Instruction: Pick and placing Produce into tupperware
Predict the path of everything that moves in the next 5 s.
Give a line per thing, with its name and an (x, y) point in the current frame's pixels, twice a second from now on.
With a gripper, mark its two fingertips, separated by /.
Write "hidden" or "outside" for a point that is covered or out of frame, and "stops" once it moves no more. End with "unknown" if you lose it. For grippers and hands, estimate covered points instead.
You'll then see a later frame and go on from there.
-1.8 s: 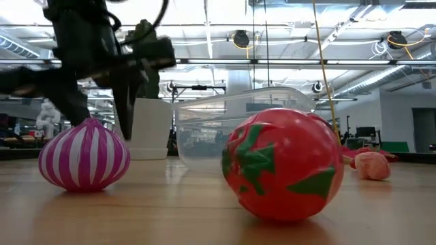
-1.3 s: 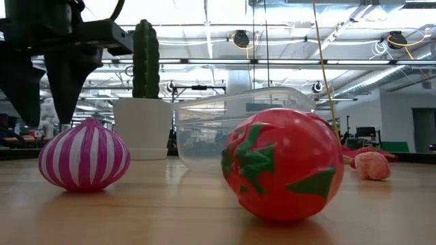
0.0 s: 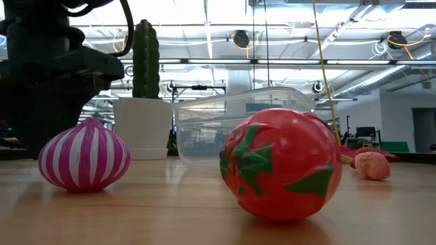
orange toy carrot: hidden hidden hidden hidden (54, 165) (54, 165) (53, 164) (52, 163) (51, 162) (50, 161) (65, 139)
robot's left gripper: (38, 159)/(60, 156) (51, 158)/(70, 156) (65, 157)/(80, 156) (56, 170)/(72, 169) (56, 171)/(72, 171) (45, 172)/(60, 172) (34, 172)/(47, 173) (32, 172)/(45, 174) (32, 172)/(46, 174) (37, 172)/(44, 173) (51, 140)/(60, 137)

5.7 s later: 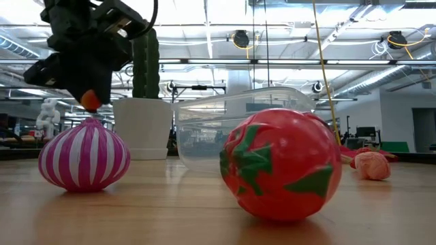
orange toy carrot: (92, 101) (137, 62) (203, 61) (222, 88) (226, 97) (228, 99) (230, 101) (229, 111) (228, 121) (228, 128) (228, 161)
robot's left gripper: (93, 112)/(105, 103) (139, 75)/(150, 65) (208, 67)/(219, 57) (230, 99)/(244, 91) (217, 108)/(230, 102) (219, 108)/(233, 102) (229, 111)/(242, 105) (227, 121)/(242, 115) (226, 128)/(241, 123) (225, 129)/(242, 123) (224, 108)/(250, 97)

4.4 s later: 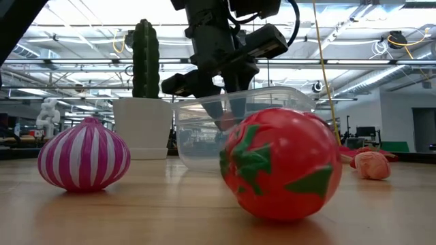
orange toy carrot: (228, 121) (228, 157) (228, 161) stops
robot's left gripper: (225, 129)/(241, 123) (222, 122)/(248, 112) (177, 17)/outside outside (81, 27)/outside (92, 50)/outside (105, 76)/(120, 27) (85, 125)/(92, 105) (92, 156)/(99, 149) (83, 170)/(94, 170) (88, 169)/(103, 170)

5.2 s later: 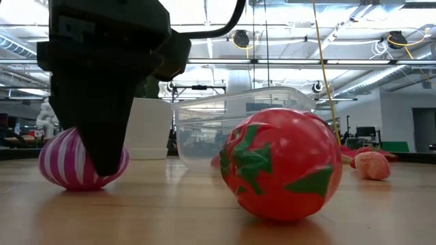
purple striped toy onion: (84, 157) (84, 157) (83, 156) (81, 156) (75, 156) (77, 151) (112, 129) (149, 55) (209, 24) (238, 57) (234, 91)
robot's left gripper: (91, 168)/(108, 170) (86, 169)/(101, 170) (87, 169)/(101, 170) (90, 169)/(102, 169) (83, 170)/(96, 169) (77, 171)/(92, 169) (109, 149)/(133, 136) (139, 80)/(167, 49) (211, 41)/(236, 8) (228, 76)/(254, 58) (228, 104)/(256, 92)

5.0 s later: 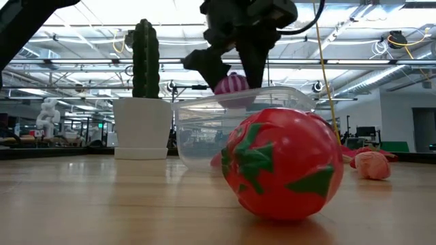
purple striped toy onion: (234, 91) (232, 100) (221, 118) (222, 118) (223, 118) (223, 118) (223, 118) (223, 118) (223, 118) (220, 142) (222, 149)
robot's left gripper: (228, 104)/(256, 92) (224, 113)/(252, 107) (213, 129)/(241, 126) (217, 128)/(244, 126) (218, 128)/(245, 126) (218, 128)/(245, 126) (218, 128)/(244, 126) (219, 128)/(244, 125) (219, 128)/(244, 126) (216, 128)/(248, 125) (214, 128)/(253, 124)

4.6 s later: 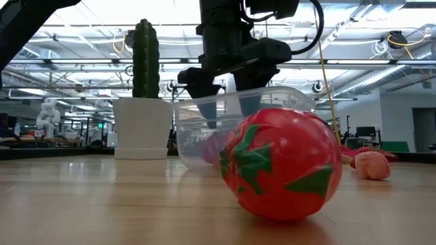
purple striped toy onion: (219, 148) (222, 149) (226, 149) (229, 149) (229, 149) (229, 149) (229, 149) hidden hidden hidden hidden
red toy tomato: (281, 165) (281, 165) (281, 165) (281, 165) (281, 165) (281, 165) (281, 165) (281, 165) (281, 165) (276, 164) (264, 163)
robot's left gripper: (215, 128)/(251, 125) (219, 124)/(258, 118) (214, 66)/(252, 44) (164, 5)/outside outside outside (228, 18)/outside (188, 41)/outside (210, 118)/(355, 35) (231, 162)/(396, 108) (201, 197)/(347, 179)
robot's right gripper: outside outside outside (315, 2)/outside (316, 10)/(321, 7) stops

